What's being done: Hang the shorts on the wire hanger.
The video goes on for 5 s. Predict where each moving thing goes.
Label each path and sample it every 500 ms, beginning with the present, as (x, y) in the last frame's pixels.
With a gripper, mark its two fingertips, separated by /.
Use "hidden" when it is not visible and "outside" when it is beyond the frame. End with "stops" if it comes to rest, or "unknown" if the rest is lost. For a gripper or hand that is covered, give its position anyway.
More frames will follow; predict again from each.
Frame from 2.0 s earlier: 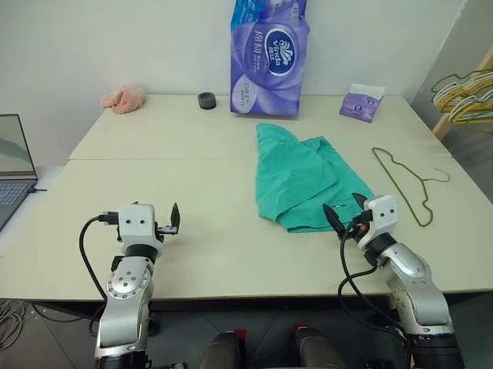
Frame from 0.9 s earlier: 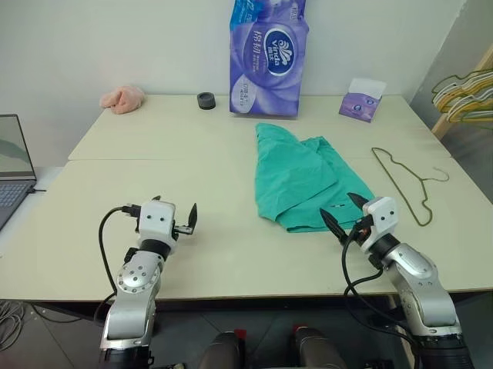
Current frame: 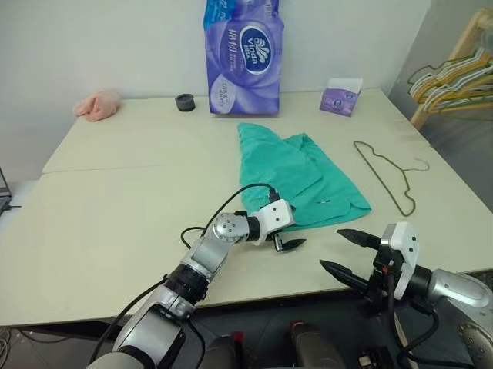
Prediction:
teal shorts: (294, 181) (285, 181) (256, 177) (233, 168) (233, 171) (229, 172) (222, 174) (240, 218) (230, 216) (222, 208) (225, 188)
green wire hanger: (391, 174) (381, 170) (371, 167) (387, 172) (387, 172) (383, 171) (377, 169) stops
left gripper: (296, 208)/(307, 240) (297, 228)/(299, 231) (221, 207)/(223, 211) (169, 180)/(173, 184) (206, 163)/(226, 188) (227, 186)/(239, 201) (238, 204)/(240, 208) (260, 263)/(267, 271) (220, 233)/(226, 241) (206, 232)/(210, 236) (205, 188)/(207, 191)
right gripper: (320, 261)/(337, 231) (320, 253)/(340, 224) (314, 248)/(331, 216) (303, 251)/(317, 216) (301, 259)/(313, 223) (298, 257)/(310, 220) (294, 254)/(307, 217) (296, 255)/(306, 216) (307, 252)/(311, 215) (289, 223)/(284, 197) (295, 177)/(295, 173)

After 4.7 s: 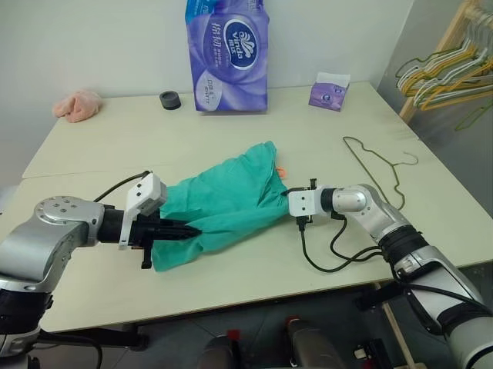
teal shorts: (219, 206) (229, 177) (235, 132) (237, 131) (241, 202) (240, 223) (240, 229) (238, 230) (231, 233) (227, 235) (225, 234)
green wire hanger: (381, 169) (376, 168) (366, 164) (359, 159) (370, 165) (381, 168) (381, 169) (380, 168) (370, 165) (356, 168) (336, 165)
left gripper: (200, 230)/(202, 233) (209, 160)/(211, 163) (202, 90)/(204, 94) (181, 125)/(183, 130) (181, 260)/(184, 264) (189, 288)/(189, 300) (211, 248)/(211, 277) (250, 181)/(259, 216) (267, 182)/(273, 217) (267, 183)/(272, 218) (240, 163)/(251, 191)
right gripper: (282, 197)/(281, 193) (304, 164)/(304, 160) (312, 120)/(312, 115) (300, 142)/(301, 137) (301, 242)/(300, 235) (318, 267)/(311, 251) (337, 254)/(332, 225) (366, 202)/(372, 181) (384, 192)/(384, 185) (381, 196)/(381, 192) (372, 185)/(372, 181)

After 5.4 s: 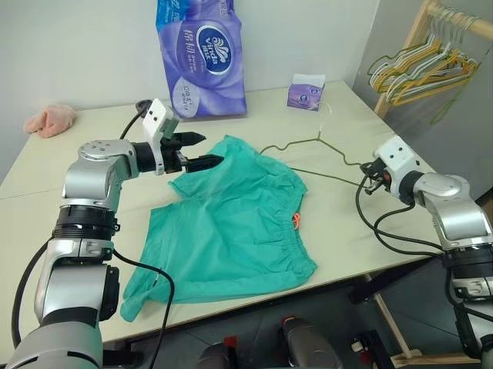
green wire hanger: (317, 156) (316, 127) (267, 157) (257, 161) (248, 175) (258, 184) (271, 190) (271, 193) (281, 192) (318, 199) (358, 227)
left gripper: (206, 138)/(224, 158) (203, 136)/(222, 155) (209, 161)/(222, 179) (213, 183)/(220, 198) (219, 194)/(220, 197) (228, 200)/(228, 203) (235, 204)/(235, 208) (235, 200)/(236, 209) (222, 171)/(228, 189) (207, 156)/(219, 177) (219, 182)/(229, 211)
right gripper: (360, 169)/(361, 165) (369, 135)/(370, 131) (321, 150)/(321, 146) (313, 153)/(314, 149) (307, 175)/(309, 164) (311, 207)/(317, 173) (309, 206)/(314, 182) (308, 211)/(309, 205) (314, 223)/(314, 219) (339, 242)/(340, 239) (368, 279)/(369, 275)

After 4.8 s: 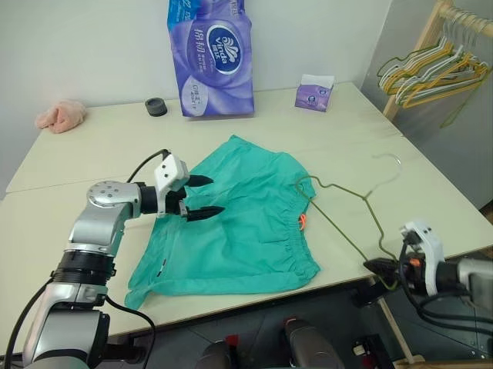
teal shorts: (227, 228) (226, 226) (217, 217) (219, 216) (221, 215) (220, 213) (220, 210) (218, 208) (215, 207) (205, 210) (199, 211)
green wire hanger: (353, 215) (365, 244) (359, 229) (355, 234) (354, 229) (330, 221) (313, 201) (298, 182) (278, 167) (258, 169) (249, 171)
left gripper: (214, 181)/(225, 208) (226, 184)/(235, 215) (223, 182)/(233, 213) (219, 195)/(226, 227) (222, 210)/(228, 242) (223, 215)/(229, 248) (225, 215)/(231, 247) (217, 181)/(227, 214) (204, 127)/(219, 162) (219, 132)/(222, 169) (215, 140)/(214, 176)
right gripper: (364, 266)/(364, 262) (374, 298)/(376, 294) (367, 281)/(369, 277) (364, 286)/(365, 282) (359, 281)/(361, 277) (335, 273)/(336, 269) (310, 242)/(311, 239) (302, 222)/(303, 219) (294, 211)/(295, 208) (287, 210)/(287, 207) (285, 207)/(286, 204)

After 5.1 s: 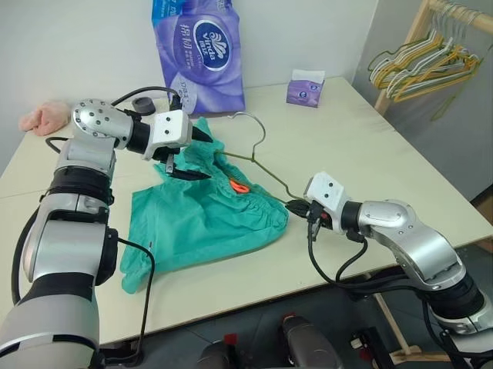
teal shorts: (198, 211) (195, 212) (195, 212) (191, 215) (192, 217) (194, 218) (222, 225) (228, 230) (228, 233) (228, 236) (228, 238)
green wire hanger: (247, 171) (238, 179) (238, 184) (238, 177) (241, 166) (241, 161) (243, 165) (235, 177) (232, 186) (231, 190) (230, 194)
left gripper: (213, 141)/(211, 177) (213, 173)/(214, 183) (215, 183)/(216, 187) (212, 187)/(213, 191) (214, 183)/(215, 187) (216, 180)/(216, 184) (216, 191)/(216, 195) (204, 200)/(204, 204) (199, 205)/(198, 209) (197, 210)/(197, 213) (196, 214)/(195, 217)
right gripper: (285, 206)/(286, 203) (284, 205)/(285, 201) (291, 216)/(294, 200) (310, 222)/(327, 199) (278, 228)/(302, 212) (269, 228)/(279, 224) (300, 202)/(304, 198) (308, 203)/(310, 199) (306, 207)/(308, 203) (305, 211)/(308, 207) (305, 214)/(308, 210)

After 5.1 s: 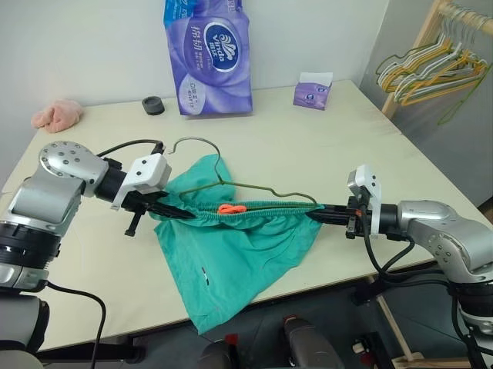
teal shorts: (228, 239) (228, 240) (228, 241) (228, 242) (225, 242) (215, 242) (215, 241) (216, 241) (216, 238) (223, 236) (233, 234)
green wire hanger: (230, 195) (229, 198) (225, 204) (221, 209) (214, 209) (201, 202) (201, 198) (206, 197) (206, 196) (204, 195) (200, 194)
left gripper: (196, 214)/(195, 218) (195, 214)/(194, 218) (192, 215)/(191, 219) (189, 214)/(189, 218) (183, 212)/(183, 216) (170, 221)/(170, 224) (172, 220)/(172, 224) (178, 219)/(178, 223) (179, 219)/(179, 223) (176, 221)/(176, 225) (172, 224)/(171, 228)
right gripper: (305, 214)/(308, 211) (305, 219)/(308, 215) (305, 227)/(308, 223) (304, 233)/(307, 229) (298, 232)/(303, 226) (291, 235)/(301, 220) (281, 228)/(295, 213) (272, 225)/(287, 215) (281, 222)/(287, 219) (295, 211)/(298, 208) (303, 201)/(307, 198)

